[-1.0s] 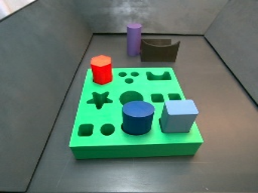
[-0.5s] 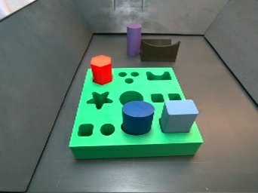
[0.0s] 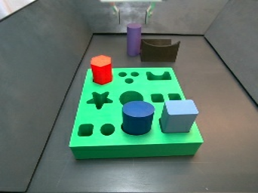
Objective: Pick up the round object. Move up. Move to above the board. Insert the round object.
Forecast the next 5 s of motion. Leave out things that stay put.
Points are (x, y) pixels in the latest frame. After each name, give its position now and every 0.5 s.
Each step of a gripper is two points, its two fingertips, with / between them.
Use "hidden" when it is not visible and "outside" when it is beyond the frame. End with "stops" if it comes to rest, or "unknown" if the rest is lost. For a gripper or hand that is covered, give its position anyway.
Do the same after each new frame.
purple cylinder: (134, 39) (134, 39) (134, 40) (134, 39) (134, 33) (136, 17) (137, 4) hidden hidden hidden hidden
gripper: (146, 24)/(122, 25) (147, 38)/(124, 39) (140, 40)/(130, 40) (140, 40)/(130, 40) (141, 33)/(130, 33) (142, 18)/(131, 18) outside/(132, 0) outside outside outside outside

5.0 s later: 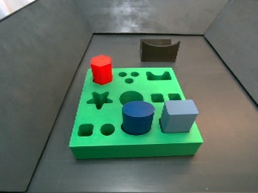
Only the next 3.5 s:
purple cylinder: hidden hidden hidden (120, 21) (126, 44) (131, 66) (132, 77) (135, 82)
gripper: outside outside outside (134, 20)/(111, 19) (138, 52)/(116, 52) (143, 68)/(123, 67) (143, 77)/(124, 77) (145, 81)/(127, 81)

